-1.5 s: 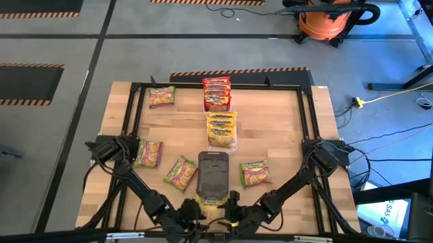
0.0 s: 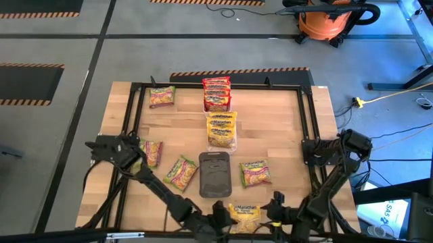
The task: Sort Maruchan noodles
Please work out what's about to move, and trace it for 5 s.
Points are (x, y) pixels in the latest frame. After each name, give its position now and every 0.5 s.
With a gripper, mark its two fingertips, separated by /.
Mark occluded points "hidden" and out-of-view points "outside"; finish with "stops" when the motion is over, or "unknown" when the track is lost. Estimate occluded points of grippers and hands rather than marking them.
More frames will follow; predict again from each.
yellow noodle packet: (245, 219) (246, 218) (247, 218) (248, 217) (248, 217) (248, 217) (249, 216) (249, 216) (252, 213) (253, 212) (250, 205)
robot's left gripper: (238, 225)/(239, 237) (240, 218)/(242, 228) (243, 210)/(245, 220) (246, 225)/(248, 237) (246, 235)/outside (242, 227)/(244, 238) (243, 224)/(245, 234) (244, 222)/(247, 231) (244, 220)/(247, 229) (246, 217)/(249, 226) (240, 232)/outside
robot's right gripper: (260, 223)/(261, 209) (254, 222)/(252, 209) (259, 230)/(258, 216) (265, 208)/(268, 196) (259, 214)/(261, 202) (253, 212)/(256, 200) (252, 215)/(255, 204) (252, 217)/(256, 207) (251, 223)/(254, 213) (249, 219)/(251, 211) (253, 220)/(253, 216)

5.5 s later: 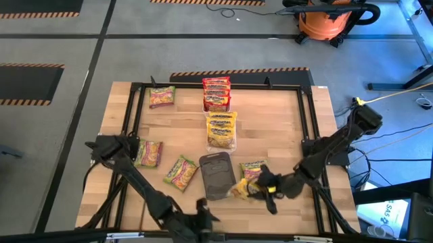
yellow noodle packet: (244, 188) (230, 156) (221, 138) (222, 139) stops
robot's left gripper: (222, 223)/(222, 236) (204, 198)/(204, 209) (202, 197)/(202, 207) (202, 197)/(202, 208) (202, 197)/(202, 208) (203, 196)/(204, 206) (209, 201)/(209, 211) (221, 219)/(222, 230) (232, 234)/outside (232, 237)/outside (233, 238)/outside
robot's right gripper: (247, 197)/(247, 192) (229, 147)/(229, 143) (224, 138)/(224, 134) (224, 145)/(224, 142) (224, 148)/(224, 136) (231, 158)/(229, 143) (245, 173)/(242, 157) (257, 188)/(255, 171) (269, 194)/(268, 177) (260, 179)/(263, 165) (264, 189)/(264, 174)

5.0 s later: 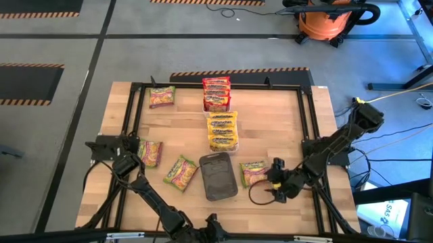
green and pink noodle packet: (255, 173) (257, 192) (257, 194) (258, 196) (256, 201) (255, 205) (254, 209) (252, 213) (250, 215) (246, 216) (227, 186)
robot's left gripper: (233, 238)/outside (237, 234)/outside (244, 230)/(245, 242) (251, 219)/(253, 231) (247, 223)/(249, 234) (243, 220)/(246, 230) (242, 219)/(245, 229) (242, 218)/(245, 228) (238, 231)/(239, 242) outside (208, 236)/outside
robot's right gripper: (264, 189)/(264, 174) (266, 215)/(264, 200) (278, 237)/(270, 220) (267, 196)/(269, 182) (260, 197)/(263, 186) (254, 209)/(256, 198) (249, 220)/(251, 209) (246, 225)/(246, 216) (249, 223)/(249, 219) (249, 224)/(248, 219) (231, 195)/(230, 190)

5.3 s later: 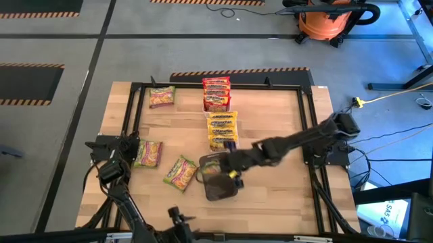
green and pink noodle packet: (214, 167) (217, 164) (218, 162) stops
green and pink noodle packet: (181, 173) (181, 173) (181, 173) (181, 173) (181, 173) (181, 173) (181, 173) (181, 173) (180, 180) (177, 191) (182, 196)
robot's left gripper: (197, 219)/(201, 230) (195, 201)/(200, 210) (196, 202)/(201, 211) (199, 205)/(203, 214) (200, 205)/(205, 214) (200, 205)/(205, 214) (175, 180)/(182, 187) (180, 172)/(187, 177) (179, 189)/(184, 196) (175, 195)/(179, 204) (181, 203)/(184, 212)
robot's right gripper: (218, 173)/(218, 168) (217, 167)/(216, 162) (221, 165)/(220, 157) (222, 167)/(221, 154) (220, 157)/(220, 145) (227, 164)/(227, 150) (231, 188)/(230, 174) (227, 194)/(227, 180) stops

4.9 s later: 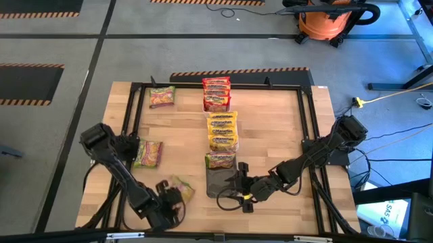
dark plastic tray: (222, 174) (223, 175) (223, 175) (232, 174) (234, 174) stops
green and pink noodle packet: (221, 160) (221, 161) (221, 161) (230, 160) stops
green and pink noodle packet: (178, 192) (198, 211) (204, 212) (210, 207) (212, 206) (212, 207) (213, 207) (216, 208) (224, 212) (242, 217) (250, 220)
robot's left gripper: (177, 197)/(180, 207) (198, 211)/(199, 221) (206, 216)/(207, 226) (215, 210)/(216, 220) (208, 213)/(209, 223) (202, 219)/(204, 228) (198, 221)/(199, 231) (200, 220)/(202, 229) (200, 219)/(202, 228) (205, 217)/(207, 227) (226, 227)/(227, 238)
robot's right gripper: (227, 197)/(226, 183) (228, 200)/(226, 186) (231, 204)/(229, 190) (231, 218)/(227, 204) (235, 227)/(232, 213) (213, 219)/(214, 213) (220, 218)/(220, 218) (216, 217)/(216, 217) (227, 223)/(227, 222) (250, 223)/(250, 223) (270, 225)/(270, 225)

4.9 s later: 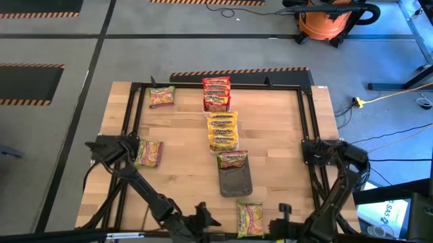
dark plastic tray: (235, 174) (239, 174) (243, 173) stops
green and pink noodle packet: (250, 219) (250, 220) (251, 221) (252, 224) (254, 227) (256, 231) (245, 218) (234, 205) (225, 193) (222, 186) (220, 187)
robot's left gripper: (221, 225)/(222, 236) (238, 225)/(238, 236) (238, 218)/(239, 228) (238, 218)/(239, 228) (240, 217)/(241, 228) (231, 223)/(232, 235) (222, 223)/(223, 236) (214, 203)/(215, 214) (213, 190)/(215, 205) (222, 183)/(224, 197) (222, 187)/(222, 194)
robot's right gripper: (267, 227)/(267, 227) (266, 227)/(267, 225) (254, 223)/(260, 213) (248, 222)/(253, 213) (246, 221)/(248, 214) (254, 231)/(254, 226) (248, 213)/(247, 208) (229, 194)/(229, 189) (227, 195)/(227, 190) (223, 189)/(223, 183) (228, 191)/(227, 180)

